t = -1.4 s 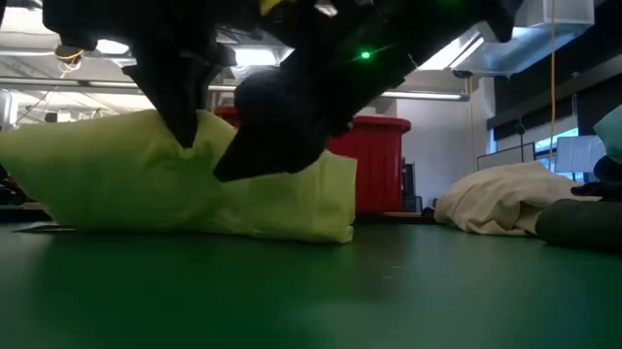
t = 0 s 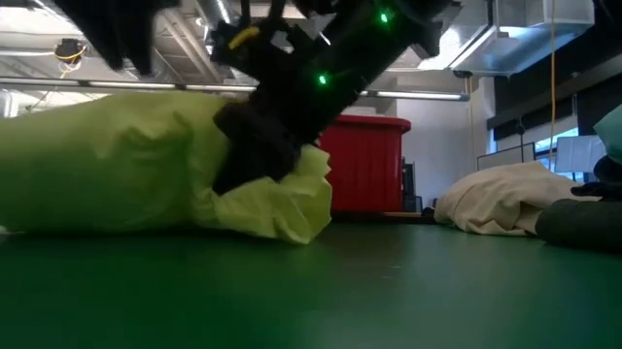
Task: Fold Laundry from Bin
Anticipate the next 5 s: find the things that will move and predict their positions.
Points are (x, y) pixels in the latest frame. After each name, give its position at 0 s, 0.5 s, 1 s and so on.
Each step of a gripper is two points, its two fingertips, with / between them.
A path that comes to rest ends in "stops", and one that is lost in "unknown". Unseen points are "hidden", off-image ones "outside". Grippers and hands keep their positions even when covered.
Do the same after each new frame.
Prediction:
yellow-green folded garment: (146, 167) (193, 129) (239, 91) (282, 62) (308, 73) (317, 97) hidden hidden hidden hidden (272, 95)
red plastic bin: (310, 160) (310, 160) (310, 160) (310, 160) (310, 160) (310, 160) (310, 160) (311, 159) (305, 160) (288, 155) (288, 155)
left gripper: (117, 71)/(146, 77) (121, 49)/(142, 52) (126, 27)/(139, 27) (134, 11)/(140, 9) (152, 18)/(158, 15) (177, 51)/(182, 47) (203, 53)/(209, 49) (229, 55)/(235, 52) (239, 74)/(244, 71) (227, 86)/(232, 82) (221, 69)/(227, 67)
right gripper: (215, 193)/(220, 184) (242, 141)/(247, 133) (270, 88)/(274, 82) (296, 49)/(299, 43) (319, 63)/(320, 54) (325, 86)/(324, 76) (320, 104)/(319, 96) (315, 123)/(313, 116) (297, 131)/(295, 124) (277, 118)/(275, 111) (288, 94)/(286, 87)

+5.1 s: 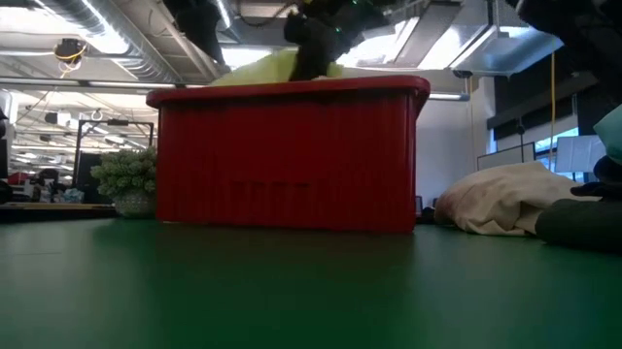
yellow-green folded garment: (272, 95) hidden hidden hidden hidden (303, 95) (303, 95) (297, 100) (291, 106) (288, 108) (286, 111)
left gripper: (220, 66)/(225, 64) (221, 65)/(227, 63) (222, 64)/(228, 62) (230, 68)/(237, 64) (248, 77)/(257, 70) (258, 89)/(270, 80) (257, 105)/(272, 97) (250, 106)/(261, 101) (242, 108)/(249, 106) (240, 109)/(245, 107) (238, 109)/(244, 107)
right gripper: (290, 89)/(288, 82) (302, 98)/(300, 91) (314, 106)/(312, 100) (320, 107)/(318, 100) (317, 95)/(315, 88) (315, 88)/(313, 81) (317, 89)/(315, 82) (331, 101)/(328, 95) (345, 112)/(341, 108) (347, 118)/(342, 114) (345, 122)/(339, 119)

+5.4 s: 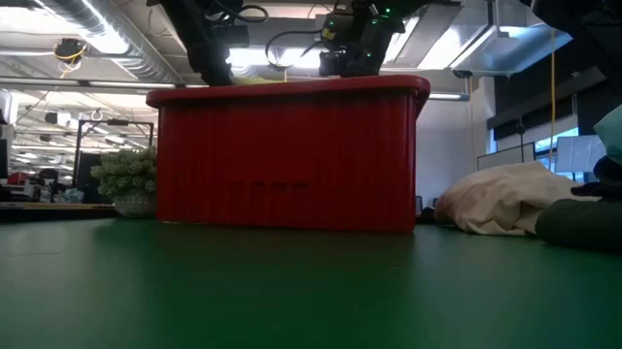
left gripper: (236, 109)/(242, 107) (236, 109)/(242, 107) (239, 111)/(245, 109) (238, 113)/(244, 111) (222, 116)/(227, 114) (224, 95)/(229, 93) (222, 141)/(231, 139) (225, 103)/(235, 102) (229, 66)/(240, 66) (234, 31)/(244, 30) (237, 21)/(245, 17)
right gripper: (344, 126)/(336, 122) (344, 124)/(328, 120) (319, 130)/(301, 126) (326, 139)/(314, 135) (340, 118)/(334, 116) (354, 97)/(348, 95) (345, 136)/(335, 134) (355, 107)/(347, 104) (364, 79)/(358, 74) (370, 62)/(364, 56) outside

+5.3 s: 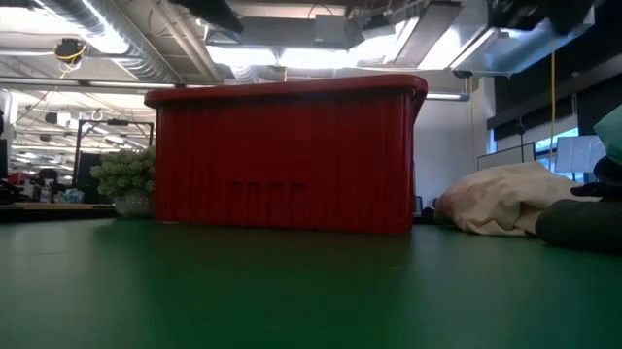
teal folded garment: (616, 132) (616, 132) (620, 133) (592, 119) (544, 94) (496, 70) (476, 60) (479, 56) (379, 39) (311, 19) (311, 19)
dark folded trousers: (610, 181) (610, 181) (614, 182) (594, 187) (557, 196) (520, 205) (505, 208) (505, 208) (441, 208) (340, 194) (340, 194)
grey-green folded garment: (593, 226) (593, 226) (596, 226) (577, 238) (543, 258) (509, 278) (496, 286) (496, 286) (432, 301) (321, 320) (321, 320)
left gripper: (236, 34)/(244, 30) (242, 43)/(254, 36) (243, 41)/(255, 35) (240, 38)/(258, 33) (234, 34)/(261, 29) (228, 30)/(264, 25) (237, 33)/(282, 27) (257, 40)/(306, 24) outside outside outside

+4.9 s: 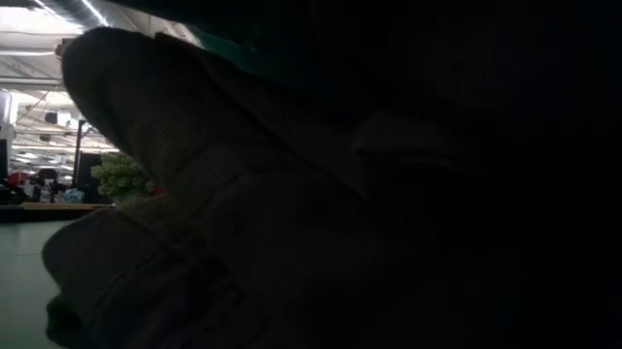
teal folded garment: (311, 19) (311, 19) (300, 19) (292, 19) (290, 19) (283, 19) (292, 19) (301, 10) stops
dark folded trousers: (340, 194) (340, 194) (351, 183) (360, 174) (359, 175) (359, 176) (367, 173) (384, 160) stops
grey-green folded garment: (321, 320) (321, 320) (315, 301) (311, 286) (311, 286) (309, 285) (296, 279) (272, 271) stops
left gripper: outside outside outside outside (129, 64)/(155, 48) (125, 120)/(157, 99) (141, 184)/(165, 155) (139, 159)/(168, 135) (131, 76)/(160, 53) outside outside

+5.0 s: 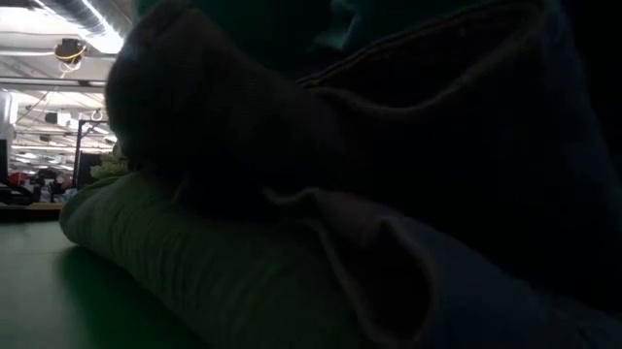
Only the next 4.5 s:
teal folded garment: (301, 10) (316, 9) (330, 8) (345, 8) (345, 5) (353, 3) (329, 5) hidden hidden hidden
left gripper: outside outside outside (165, 82)/(185, 48) outside outside outside outside outside (262, 111)/(272, 109)

